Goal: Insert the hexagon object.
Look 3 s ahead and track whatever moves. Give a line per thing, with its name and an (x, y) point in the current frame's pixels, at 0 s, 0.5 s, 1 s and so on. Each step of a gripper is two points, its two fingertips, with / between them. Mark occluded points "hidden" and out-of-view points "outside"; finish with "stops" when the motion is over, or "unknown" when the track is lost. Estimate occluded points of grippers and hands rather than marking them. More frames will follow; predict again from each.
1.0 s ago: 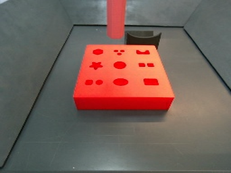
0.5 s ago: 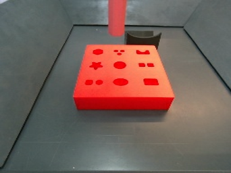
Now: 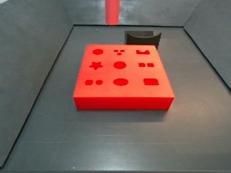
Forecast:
red hexagonal peg: (112, 12) (107, 14) (106, 17) (102, 22) (97, 25) (96, 28) (96, 35)
robot gripper: outside outside outside (95, 7)/(109, 5) (90, 11)/(104, 9) (89, 17)/(102, 14) (89, 27)/(102, 23)

